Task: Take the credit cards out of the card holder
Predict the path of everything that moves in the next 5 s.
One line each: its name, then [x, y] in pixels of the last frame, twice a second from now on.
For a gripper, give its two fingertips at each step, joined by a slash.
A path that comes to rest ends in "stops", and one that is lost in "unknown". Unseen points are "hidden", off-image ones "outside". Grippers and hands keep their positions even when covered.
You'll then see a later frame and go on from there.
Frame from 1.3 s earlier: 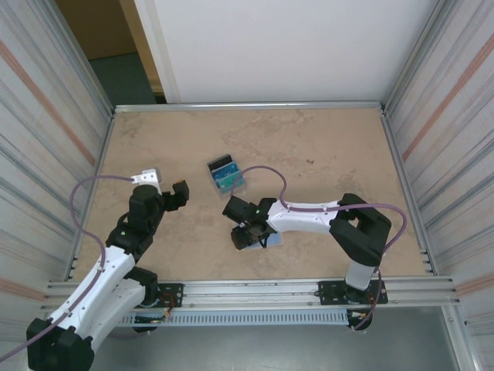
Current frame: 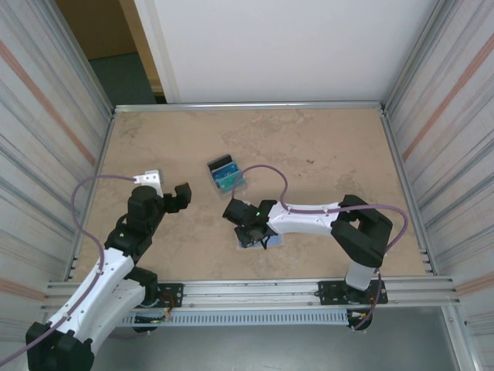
robot's left gripper: [156, 187]/[184, 184] [170, 184]/[198, 188] [190, 189]/[217, 200] [203, 199]/[228, 214] [218, 212]/[241, 228] [222, 214]/[244, 230] [221, 211]/[244, 225] stops
robot's right gripper: [248, 234]/[250, 233] [260, 230]/[265, 228] [273, 229]/[279, 227] [281, 222]/[289, 221] [276, 215]/[286, 216] [265, 222]/[271, 223] [262, 224]/[266, 224] stops

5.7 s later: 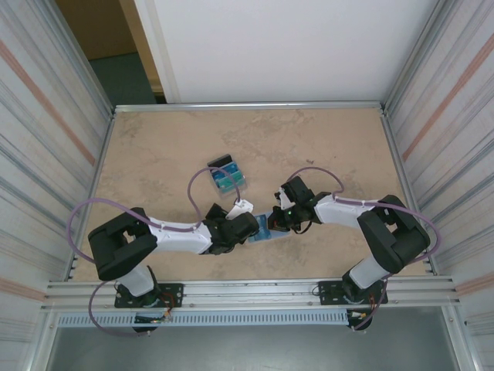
blue credit card: [259, 227] [261, 226] [262, 226] [263, 226] [263, 225] [263, 225] [264, 224] [267, 221] [267, 212] [268, 203] [257, 209]
robot's left gripper: [221, 208]/[244, 222] [221, 207]/[244, 221] [226, 201]/[248, 217] [233, 201]/[254, 217] [233, 202]/[254, 218] [233, 202]/[254, 218] [233, 202]/[254, 218] [232, 202]/[253, 218] [226, 192]/[251, 207] [210, 180]/[237, 195] [224, 191]/[239, 214]
robot's right gripper: [269, 226]/[269, 226] [270, 225]/[271, 225] [271, 225]/[271, 225] [271, 224]/[271, 224] [271, 222]/[271, 222] [267, 220]/[270, 221] [266, 220]/[266, 220] [272, 218]/[272, 218] [279, 208]/[279, 208] [275, 199]/[275, 199] [261, 209]/[261, 208]

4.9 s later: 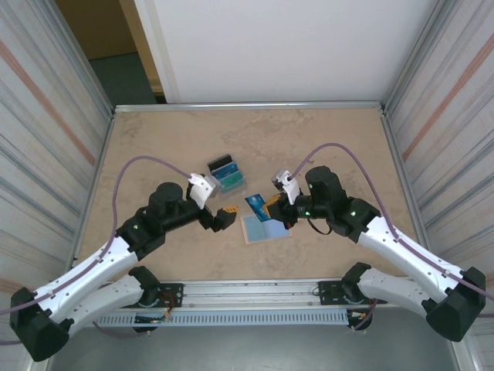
blue credit card: [259, 207] [251, 217] [252, 220] [242, 203] [234, 188] [237, 195] [241, 202] [244, 209] [246, 211] [243, 202] [236, 187]
robot's left gripper: [218, 186]/[237, 207] [243, 205]/[247, 220] [248, 219]/[248, 219] [236, 204]/[236, 204] [229, 191]/[229, 191] [232, 187]/[232, 187] [222, 185]/[234, 197] [233, 185]/[242, 203] [243, 208]/[243, 209] [236, 197]/[236, 197] [219, 169]/[219, 169]
robot's right gripper: [263, 205]/[263, 205] [255, 215]/[255, 214] [254, 217]/[255, 216] [264, 192]/[272, 185] [249, 184]/[254, 180] [242, 185]/[243, 183] [247, 190]/[247, 190] [248, 209]/[248, 208] [250, 211]/[250, 211] [256, 207]/[268, 186] [274, 183]/[293, 171]

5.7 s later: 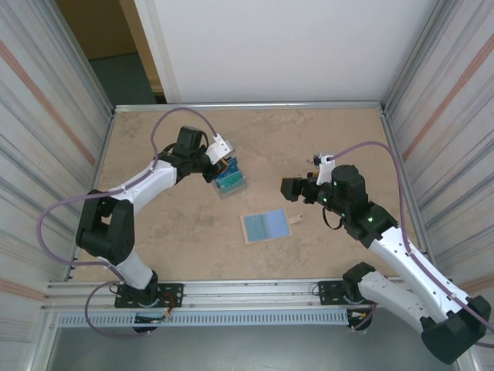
robot's left gripper: [226, 164]/[226, 164] [226, 166]/[226, 166] [225, 167]/[225, 168] [224, 164]/[226, 167] [197, 152]/[218, 167] [161, 176]/[190, 178] [157, 181]/[185, 180] [157, 182]/[186, 180] [158, 182]/[186, 181] [160, 183]/[188, 182] [170, 179]/[198, 182]
robot's right gripper: [284, 177]/[308, 173] [284, 179]/[309, 177] [283, 179]/[307, 178] [280, 182]/[305, 181] [264, 202]/[284, 199] [249, 226]/[264, 221] [248, 230]/[261, 225] [247, 231]/[261, 226] [248, 231]/[260, 226] [251, 227]/[259, 225] [252, 231]/[254, 230]

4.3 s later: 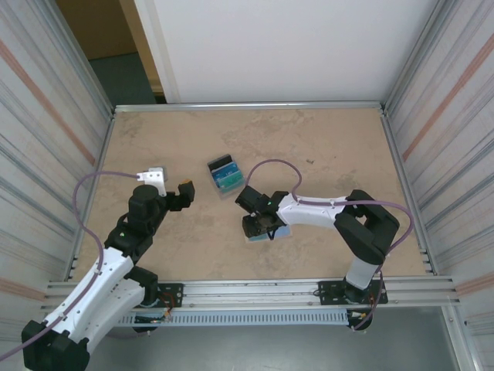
robot's left gripper: [159, 182]/[187, 181] [164, 181]/[192, 182] [177, 177]/[205, 183] [188, 180]/[216, 191] [207, 190]/[233, 205] [219, 207]/[242, 224] [223, 210]/[245, 226] stops
robot's right gripper: [249, 228]/[260, 225] [253, 228]/[257, 227] [251, 231]/[255, 229] [258, 227]/[265, 224] [270, 222]/[277, 221] [274, 213]/[281, 213] [265, 218]/[269, 219] [259, 225]/[262, 225] stops

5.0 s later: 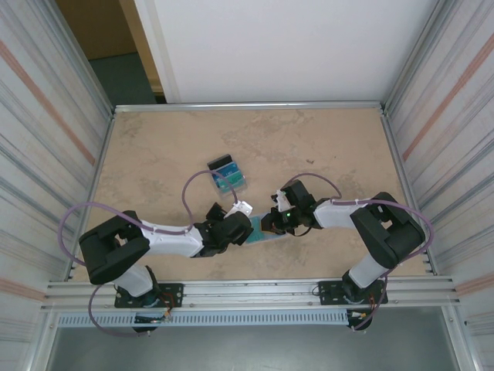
teal credit card: [254, 230] [254, 229] [256, 228] [259, 227] [260, 227] [261, 227] [261, 226] [261, 225] [264, 219] [270, 207] [278, 197]
robot's left gripper: [224, 207]/[246, 223] [223, 207]/[245, 223] [223, 207]/[245, 223] [225, 206]/[246, 223] [232, 203]/[253, 220] [231, 205]/[252, 223] [230, 205]/[251, 223] [230, 205]/[251, 223] [229, 205]/[250, 223] [218, 191]/[244, 205] [196, 178]/[224, 187]
robot's right gripper: [259, 228]/[261, 228] [261, 227]/[262, 227] [263, 225]/[264, 225] [266, 225]/[266, 225] [267, 225]/[267, 225] [269, 225]/[269, 225] [265, 224]/[266, 224] [263, 224]/[265, 225] [270, 222]/[270, 222] [276, 210]/[276, 210] [285, 196]/[285, 196]

